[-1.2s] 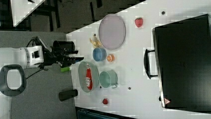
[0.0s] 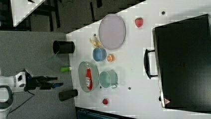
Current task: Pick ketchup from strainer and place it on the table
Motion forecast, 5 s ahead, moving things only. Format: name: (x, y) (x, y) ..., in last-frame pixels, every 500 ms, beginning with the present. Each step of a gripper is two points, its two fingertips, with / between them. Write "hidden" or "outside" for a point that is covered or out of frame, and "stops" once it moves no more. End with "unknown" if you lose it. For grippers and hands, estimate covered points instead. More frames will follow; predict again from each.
red ketchup bottle: (89, 78) (89, 78) (89, 78) (89, 78) (89, 78) (89, 78) (83, 77) (74, 76) (70, 67) (67, 57) (89, 53)
robot gripper: (57, 78)/(63, 84) (62, 84)/(69, 87) (69, 87)/(76, 88) (79, 85)/(86, 85) (84, 84)/(91, 83) (86, 84)/(92, 83) (81, 84)/(88, 84) (72, 85)/(80, 84) (68, 77)/(76, 76) (65, 69)/(74, 68) (86, 65)/(95, 64)

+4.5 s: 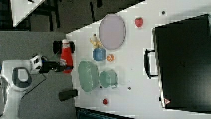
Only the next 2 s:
red ketchup bottle: (67, 58) (88, 54) (110, 50) (122, 54) (129, 61)
robot gripper: (64, 69)/(73, 68) (86, 65)/(95, 64) (107, 62)/(116, 61) (118, 65)/(125, 65) (124, 69)/(130, 69)

